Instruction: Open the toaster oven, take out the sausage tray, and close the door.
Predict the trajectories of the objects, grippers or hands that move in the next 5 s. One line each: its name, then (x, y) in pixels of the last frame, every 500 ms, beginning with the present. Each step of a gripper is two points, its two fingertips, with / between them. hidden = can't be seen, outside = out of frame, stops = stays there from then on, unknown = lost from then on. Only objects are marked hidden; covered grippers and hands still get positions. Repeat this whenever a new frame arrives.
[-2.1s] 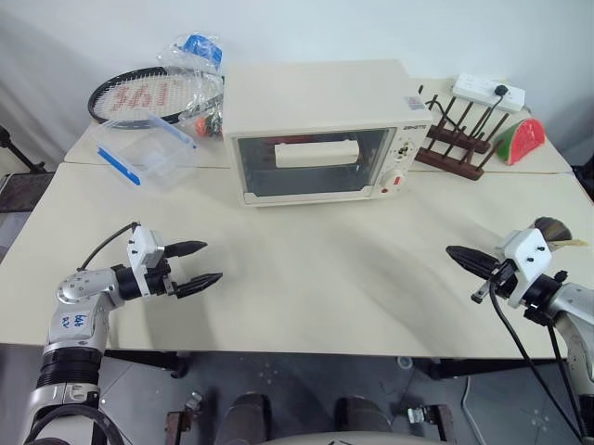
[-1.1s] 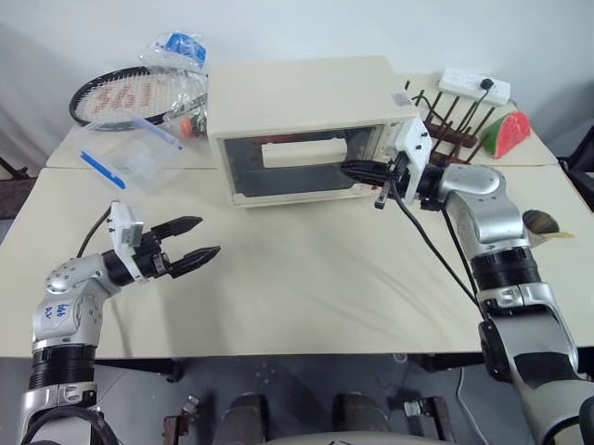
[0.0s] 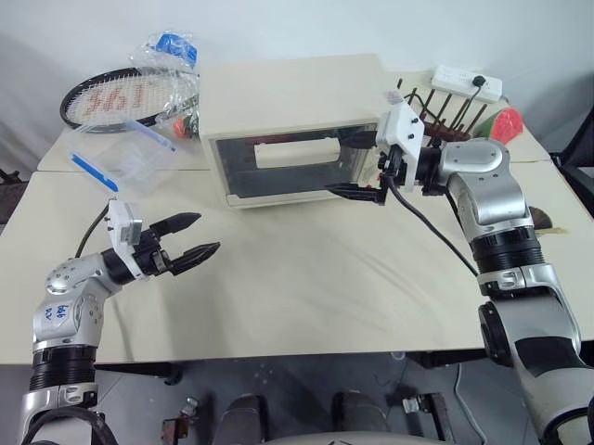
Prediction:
cream toaster oven: (303, 130) (298, 130) (293, 130) (294, 130) (295, 130) (296, 130) (301, 130) (305, 131) (308, 129) (314, 127) (315, 127)
glass oven door with handle: (291, 166) (287, 177) (284, 186) (286, 191) (289, 196) (290, 197) (294, 195) (298, 190) (302, 194) (310, 219) (307, 234)
metal baking tray: (288, 149) (283, 150) (279, 152) (280, 156) (280, 160) (280, 159) (285, 159) (288, 155) (291, 150) (297, 147) (297, 147)
red sausage on skewer: (266, 140) (263, 140) (259, 140) hidden hidden hidden hidden (269, 147) (272, 139) (278, 137) (279, 136)
red sausage on skewer: hidden hidden (309, 149) (310, 152) (311, 156) (311, 155) (315, 155) (318, 151) (320, 148) (326, 146) (326, 146)
red sausage on skewer: hidden hidden (297, 156) (298, 159) (299, 162) (299, 161) (302, 162) (306, 160) (308, 156) (313, 154) (314, 154)
left gripper: (201, 215)/(221, 244) (193, 196)/(214, 222) (194, 182)/(212, 202) (209, 182)/(220, 194) (224, 182)/(227, 185) (236, 181)/(234, 186) (239, 179)/(236, 184) (239, 173)/(236, 177) (247, 177)/(244, 181) (262, 208)/(262, 211) (259, 224)/(260, 228)
right gripper: (339, 141)/(325, 187) (331, 155)/(321, 205) (327, 170)/(320, 221) (328, 178)/(321, 229) (330, 186)/(321, 236) (332, 190)/(323, 240) (337, 189)/(328, 238) (341, 184)/(332, 232) (360, 198)/(350, 241) (408, 229)/(404, 279) (360, 167)/(344, 216)

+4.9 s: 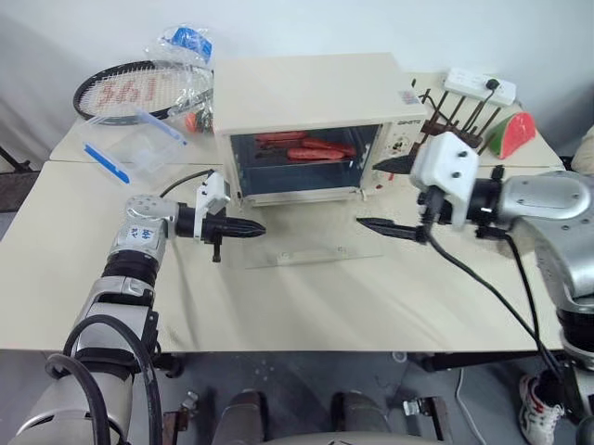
cream toaster oven: (317, 127) (305, 127) (298, 128) stops
glass oven door with handle: (308, 234) (302, 235) (296, 236) stops
metal baking tray: (299, 146) (289, 147) (283, 148) (283, 148) (283, 148) (284, 148) (282, 148) (282, 153) (284, 167) (286, 182) (292, 197)
red sausage on skewer: (281, 136) (270, 136) (264, 137) (264, 137) (264, 137) (265, 137) (263, 137) (262, 142) (265, 157) (267, 172) (271, 189)
red sausage on skewer: (329, 146) (317, 146) (312, 146) (313, 146) (313, 146) (314, 146) (312, 144) (312, 150) (316, 167) (321, 184) (327, 198)
red sausage on skewer: (316, 154) (305, 154) (300, 154) (300, 154) (300, 154) (301, 154) (299, 151) (301, 156) (305, 173) (310, 190) (315, 206)
left gripper: (265, 229)/(265, 232) (233, 202)/(238, 211) (189, 205)/(213, 227) (186, 207)/(212, 227) (186, 207)/(213, 226) (189, 204)/(215, 224) (190, 203)/(216, 223) (191, 203)/(216, 221) (192, 202)/(216, 218) (194, 201)/(215, 215) (199, 207)/(218, 219)
right gripper: (372, 167)/(355, 220) (314, 167)/(297, 201) (297, 168)/(291, 193) (290, 164)/(287, 185) (283, 166)/(281, 187) (291, 160)/(290, 181) (289, 160)/(289, 170) (290, 167)/(291, 172) (295, 183)/(296, 189) (300, 199)/(302, 205) (304, 216)/(306, 221)

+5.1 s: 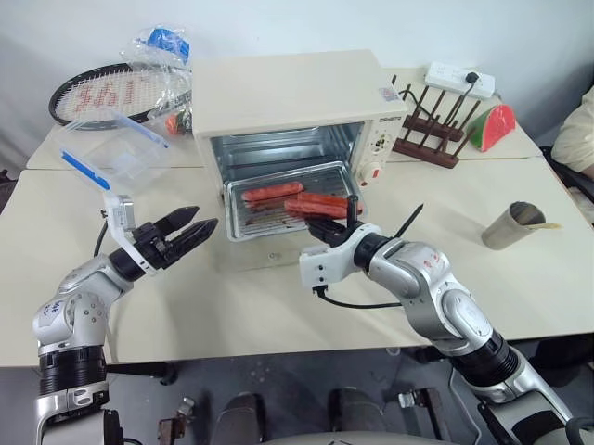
cream toaster oven: (297, 128) (310, 127) (309, 128) (309, 128) (310, 128) (310, 128) (311, 128) (312, 128) (314, 129) stops
glass oven door with handle: (296, 236) (303, 235) (303, 235) (303, 235) (303, 235) (304, 235) (304, 235) (305, 235) (306, 235) stops
metal baking tray: (293, 200) (296, 203) (296, 212) (294, 212) (293, 211) (292, 225) (291, 239) (284, 248) (245, 259) (200, 275) (139, 288)
red sausage on skewer: (272, 192) (274, 196) (275, 204) (273, 203) (272, 202) (272, 216) (273, 229) (265, 238) (226, 252) (185, 270) (126, 287)
red sausage on skewer: (329, 201) (333, 205) (336, 212) (338, 212) (339, 214) (336, 228) (333, 242) (325, 248) (289, 249) (250, 253) (193, 255)
red sausage on skewer: (316, 210) (324, 215) (326, 222) (327, 222) (326, 224) (324, 237) (322, 250) (313, 256) (279, 261) (242, 267) (188, 271)
left gripper: (200, 208)/(218, 220) (207, 215)/(222, 220) (244, 217)/(239, 229) (244, 214)/(241, 234) (251, 221)/(249, 225) (251, 233)/(249, 237) (251, 245)/(249, 250) (245, 254)/(242, 259) (208, 273)/(206, 279) (169, 295)/(168, 300) (115, 317)/(117, 323)
right gripper: (304, 219)/(307, 224) (312, 228)/(315, 234) (315, 235)/(318, 240) (315, 236)/(318, 241) (313, 236)/(316, 242) (312, 238)/(314, 260) (311, 239)/(312, 279) (320, 255)/(324, 296) (360, 251)/(362, 267) (380, 245)/(380, 248) (361, 240)/(361, 243)

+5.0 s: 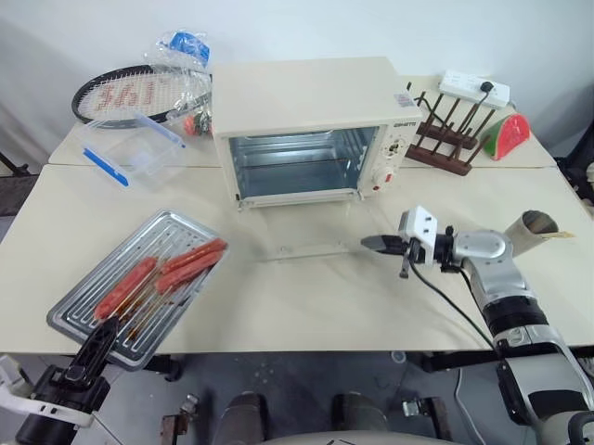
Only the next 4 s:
cream toaster oven: (316, 131) (314, 131) (315, 130) (319, 129) (334, 130) (343, 131) (327, 129) (318, 127) (318, 127)
glass oven door with handle: (308, 231) (308, 185) (302, 165) (305, 164) (319, 165) (328, 166) (313, 164) (304, 163) (304, 163)
metal baking tray: (139, 288) (138, 293) (186, 294) (277, 276) (308, 279) (330, 281) (321, 280) (315, 281) (316, 281)
red sausage on skewer: (126, 287) (123, 293) (169, 290) (253, 265) (289, 265) (316, 265) (307, 265) (301, 266) (302, 266)
red sausage on skewer: (193, 255) (190, 258) (233, 263) (316, 271) (346, 285) (369, 295) (362, 293) stops
red sausage on skewer: (188, 271) (186, 273) (229, 277) (307, 281) (334, 292) (353, 300) (344, 299) (339, 299) (339, 299)
left gripper: (115, 317)/(117, 323) (116, 323)/(118, 327) (161, 317)/(162, 322) (236, 286)/(233, 291) (269, 274)/(266, 278) (295, 261)/(290, 268) (266, 248)/(264, 265) (215, 246)/(224, 270) (199, 250)/(200, 291)
right gripper: (361, 240)/(361, 243) (358, 183)/(358, 186) (358, 162)/(358, 166) (378, 225)/(378, 228) (390, 230)/(390, 233) (401, 234)/(401, 237) (411, 239)/(410, 247) (428, 241)/(426, 269) (437, 235)/(435, 279)

